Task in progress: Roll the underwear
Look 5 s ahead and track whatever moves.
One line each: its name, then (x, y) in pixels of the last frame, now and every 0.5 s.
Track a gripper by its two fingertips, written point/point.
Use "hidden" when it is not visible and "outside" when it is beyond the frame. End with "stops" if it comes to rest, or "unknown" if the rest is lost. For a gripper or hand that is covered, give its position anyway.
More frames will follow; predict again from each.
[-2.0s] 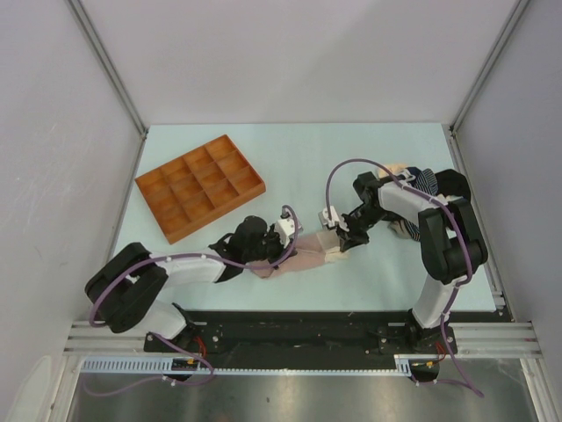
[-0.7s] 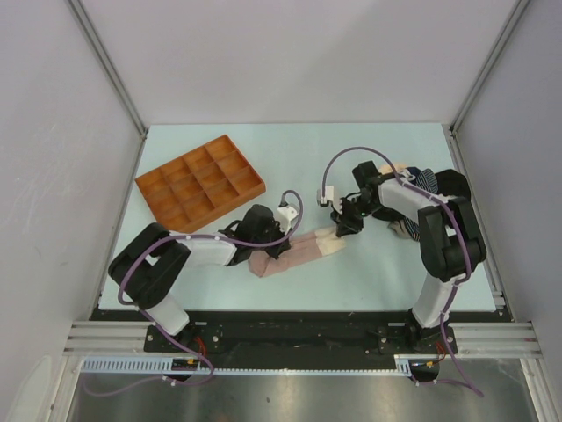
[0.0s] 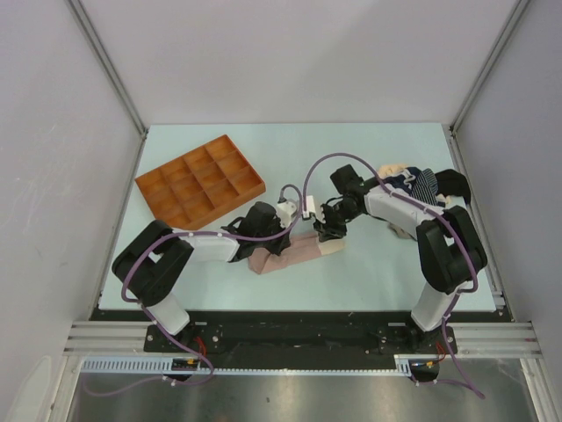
robot's left gripper: (289, 243)/(289, 243) (290, 240)/(290, 240) (292, 237)/(292, 237) (289, 237)/(290, 238) (270, 215)/(285, 221) (262, 252)/(273, 252) (267, 252)/(273, 251) (254, 248)/(266, 247) (253, 263)/(267, 258) (273, 264)/(286, 254) (267, 260)/(282, 250)
robot's right gripper: (320, 241)/(319, 236) (320, 239)/(319, 235) (321, 238)/(320, 232) (316, 246)/(314, 241) (317, 248)/(315, 245) (317, 249)/(315, 245) (317, 249)/(315, 245) (317, 249)/(315, 246) (316, 252)/(315, 248) (319, 254)/(318, 250) (322, 256)/(322, 251)

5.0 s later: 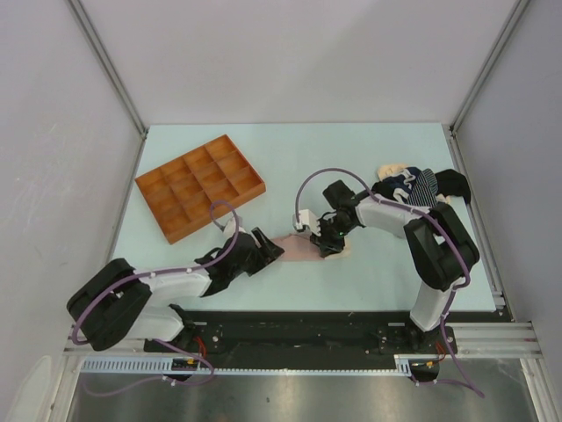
pink underwear with cream waistband: (300, 247) (301, 245) (301, 245) (301, 244) (301, 244) (303, 242) (306, 238) stops
robot's left gripper: (267, 260)/(282, 250) (262, 257)/(277, 250) (255, 254)/(271, 250) (251, 256)/(266, 253) (241, 257)/(257, 254) (243, 259)/(259, 256) (254, 256)/(269, 256) (264, 245)/(281, 241) (278, 226)/(294, 222) (265, 217)/(283, 215) (249, 236)/(266, 235)
robot's right gripper: (322, 256)/(322, 251) (322, 247)/(322, 243) (318, 235)/(319, 226) (306, 241)/(308, 229) (303, 241)/(304, 237) (312, 236)/(312, 236) (328, 237)/(328, 237) (310, 230)/(311, 231) (329, 220)/(335, 220) (327, 247)/(336, 240) (327, 251)/(333, 247)

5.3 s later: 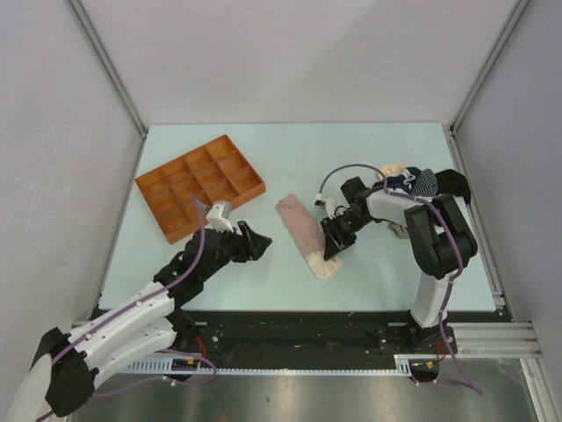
robot's left gripper: (254, 239)/(270, 239) (275, 239)/(290, 255) (300, 268)/(307, 294) (319, 274)/(323, 293) (323, 274)/(327, 291) (326, 275)/(329, 287) (325, 270)/(330, 284) (324, 259)/(333, 281) (311, 269)/(320, 291) (283, 251)/(300, 271) (258, 243)/(281, 260)
robot's right gripper: (325, 259)/(329, 257) (336, 259)/(340, 255) (348, 267)/(334, 239) (348, 284)/(334, 264) (352, 277)/(341, 256) (354, 280)/(345, 259) (356, 283)/(347, 262) (356, 284)/(348, 263) (356, 285)/(348, 264) (342, 294)/(325, 274) (331, 289)/(316, 276)

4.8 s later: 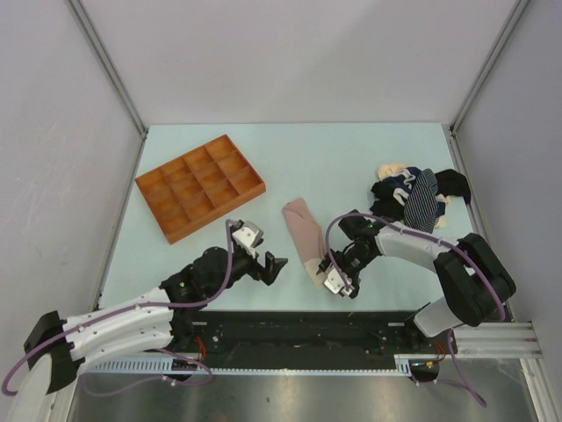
robot's left gripper: (264, 240)/(286, 258) (259, 246)/(281, 262) (263, 248)/(284, 266) (266, 249)/(285, 268) (283, 264)/(296, 290) (292, 271)/(300, 300) (304, 272)/(310, 296) (317, 269)/(323, 287) (316, 265)/(323, 278) (320, 265)/(322, 267) (319, 265)/(319, 265)
robot's right gripper: (334, 291)/(316, 275) (331, 288)/(319, 277) (330, 284)/(321, 275) (322, 273)/(320, 271) (329, 282)/(329, 282) (327, 278)/(327, 278) (324, 272)/(324, 272) (321, 262)/(321, 262) (320, 261)/(320, 261) (320, 261)/(320, 261) (323, 254)/(322, 252)

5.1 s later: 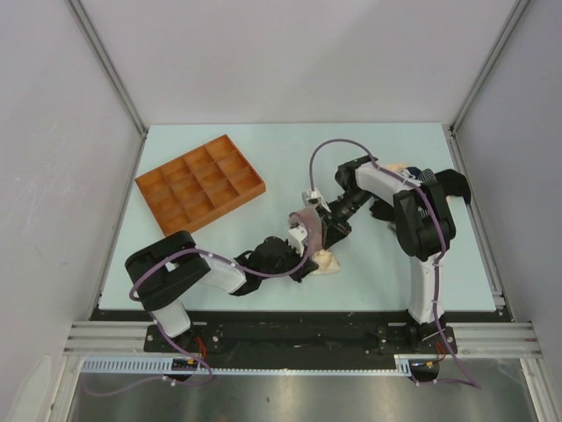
pink underwear with cream waistband: (314, 242) (314, 240) (313, 240) (311, 239) (309, 239) (311, 247) (317, 258) stops
robot's left gripper: (318, 265)/(318, 265) (312, 262)/(312, 262) (314, 260)/(314, 260) (314, 259)/(314, 259) (289, 253)/(299, 254) (278, 255)/(289, 270) (293, 284)/(299, 306) (317, 275)/(322, 298) (325, 276)/(328, 289) (322, 279)/(322, 279) (317, 274)/(317, 274)
robot's right gripper: (324, 248)/(323, 247) (339, 253)/(334, 243) (332, 273)/(322, 260) (328, 268)/(319, 256) (322, 262)/(320, 260) (324, 274)/(323, 272) (328, 280)/(327, 279) (330, 281)/(329, 279) (331, 280)/(330, 279) (331, 279)/(330, 277) (345, 245)/(342, 238)

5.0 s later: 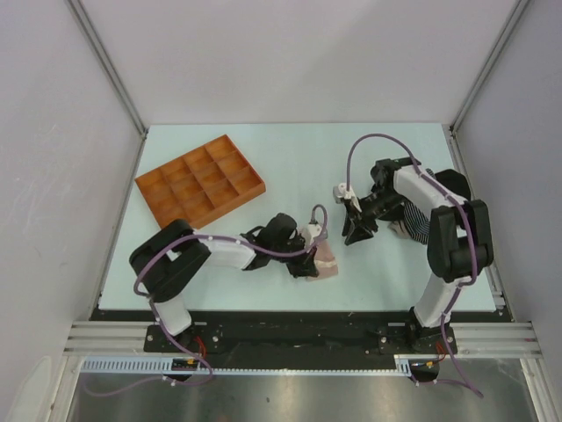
robot's left gripper: (317, 273)/(317, 273) (319, 270)/(319, 270) (318, 269)/(318, 269) (315, 266)/(317, 267) (288, 250)/(297, 253) (287, 273)/(294, 291) (314, 273)/(318, 294) (320, 280)/(320, 284) (319, 275)/(319, 275) (319, 270)/(319, 270) (318, 268)/(318, 268)
robot's right gripper: (345, 244)/(342, 237) (343, 282)/(334, 269) (335, 275)/(327, 263) (327, 269)/(321, 261) (325, 267)/(321, 263) (328, 283)/(326, 280) (328, 283)/(326, 280) (330, 282)/(328, 280) (339, 265)/(336, 259) (349, 266)/(344, 253) (336, 275)/(329, 262)

